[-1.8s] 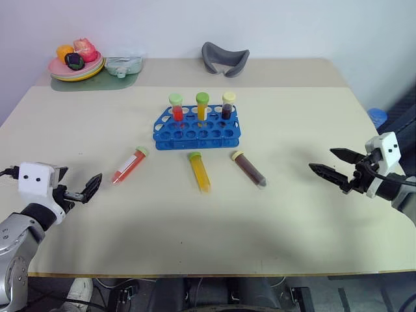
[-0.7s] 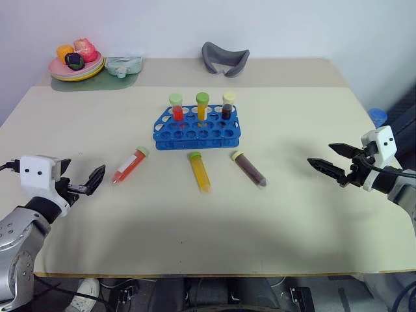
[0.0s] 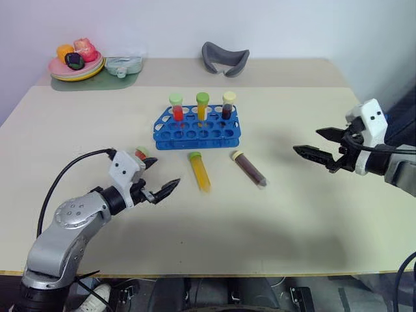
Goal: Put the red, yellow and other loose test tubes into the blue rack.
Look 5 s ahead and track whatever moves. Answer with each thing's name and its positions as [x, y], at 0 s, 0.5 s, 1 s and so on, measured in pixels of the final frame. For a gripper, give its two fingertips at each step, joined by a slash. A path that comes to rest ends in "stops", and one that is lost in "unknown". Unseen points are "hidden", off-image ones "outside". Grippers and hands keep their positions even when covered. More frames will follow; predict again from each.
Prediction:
brown test tube with cream cap: [249, 169] [249, 169] [249, 169] [249, 169] [249, 169] [248, 168] [237, 152] [228, 116] [228, 102] [231, 110] [231, 116]
left gripper: [157, 159]/[180, 179] [174, 168]/[191, 194] [180, 174]/[195, 201] [177, 174]/[192, 201] [176, 174]/[191, 201] [176, 174]/[191, 202] [165, 166]/[183, 191] [157, 153]/[180, 174] [157, 144]/[181, 163] stops
right gripper: [293, 147]/[315, 131] [264, 158]/[285, 143] [248, 170]/[267, 155] [239, 171]/[258, 156] [236, 173]/[254, 158] [239, 171]/[252, 161] [230, 154]/[240, 147] [220, 116]/[233, 110] [219, 99]/[236, 96] [221, 105]/[238, 104] [221, 110]/[238, 110]

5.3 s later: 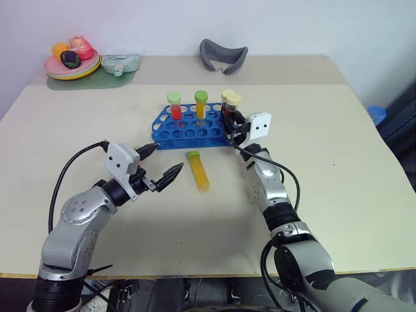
yellow test tube with green cap: [199, 172] [199, 172] [199, 172] [199, 172] [198, 172] [196, 172] [198, 171] [203, 170] [202, 162] [194, 125] [195, 111]
left gripper: [159, 144]/[183, 163] [159, 146]/[183, 164] [142, 156]/[166, 174] [132, 171]/[152, 192] [134, 172]/[154, 194] [135, 172]/[155, 194] [135, 171]/[155, 192] [139, 164]/[161, 185] [142, 161]/[164, 182] [143, 164]/[166, 185] [146, 167]/[168, 187]
right gripper: [221, 112]/[238, 111] [222, 108]/[250, 99] [236, 126]/[262, 110] [198, 160]/[214, 143] [191, 168]/[209, 154] [187, 174]/[206, 161] [190, 175]/[206, 164] [196, 171]/[207, 165] [195, 165]/[206, 158] [189, 133]/[202, 124] [186, 111]/[201, 106]

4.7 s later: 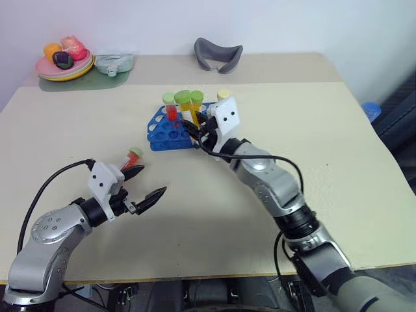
brown test tube with cream cap: hidden hidden hidden hidden hidden [225, 123] hidden hidden [230, 123] [231, 123] [234, 124]
yellow test tube with green cap: [189, 116] [198, 107] [199, 111] [200, 112] [199, 112] [197, 114] [198, 122] [198, 126] [202, 126] [204, 126] [207, 126]
red test tube with pale green cap: [124, 166] [124, 166] [124, 166] [124, 166] [124, 166] [124, 166] [124, 166] [124, 166] [127, 165] [129, 164] [133, 163]
blue test tube rack: [192, 127] [192, 127] [192, 127] [192, 127] [192, 127] [192, 127] [192, 127] [192, 127] [195, 127] [197, 127] [201, 126]
left gripper: [145, 166]/[166, 187] [146, 167]/[170, 187] [144, 166]/[168, 185] [144, 165]/[167, 185] [144, 164]/[167, 184] [144, 164]/[167, 183] [144, 164]/[167, 183] [139, 157]/[164, 173] [123, 152]/[141, 160] [118, 155]/[135, 164] [125, 154]/[143, 167]
right gripper: [181, 120]/[196, 112] [189, 106]/[205, 102] [191, 109]/[207, 106] [191, 110]/[207, 107] [190, 111]/[207, 108] [189, 114]/[204, 110] [182, 110]/[202, 102] [168, 97]/[194, 81] [193, 147]/[208, 119] [211, 182]/[219, 151] [214, 192]/[220, 162]

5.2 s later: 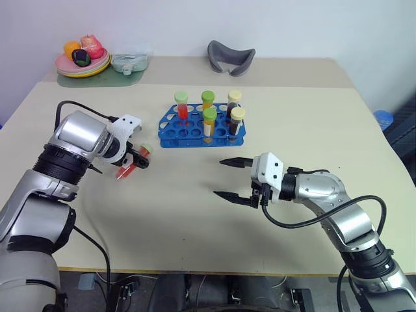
red test tube with pale green cap: [135, 162] [132, 162] [133, 162] [125, 150] [137, 108] [166, 100] [184, 115] stops
left gripper: [129, 151]/[148, 164] [124, 159]/[143, 172] [127, 160]/[138, 170] [121, 148]/[130, 157] [132, 110]/[142, 116] [159, 101]/[176, 104] [176, 116]/[190, 120] [177, 114]/[193, 116] [174, 117]/[189, 120] stops
right gripper: [213, 192]/[219, 162] [211, 190]/[218, 160] [209, 189]/[216, 159] [210, 189]/[217, 158] [214, 180]/[223, 152] [226, 163]/[240, 140] [229, 160]/[245, 138] stops

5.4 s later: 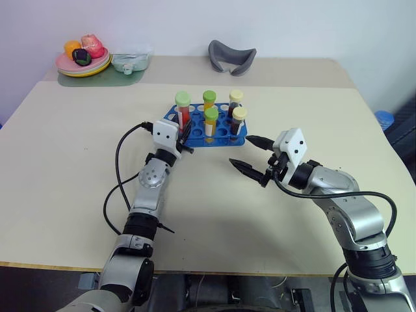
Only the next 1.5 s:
red test tube with pale green cap: [184, 116] [187, 118] [190, 121] [189, 127]
left gripper: [176, 116]/[191, 120] [179, 117]/[195, 121] [182, 119]/[198, 123] [177, 118]/[203, 126]

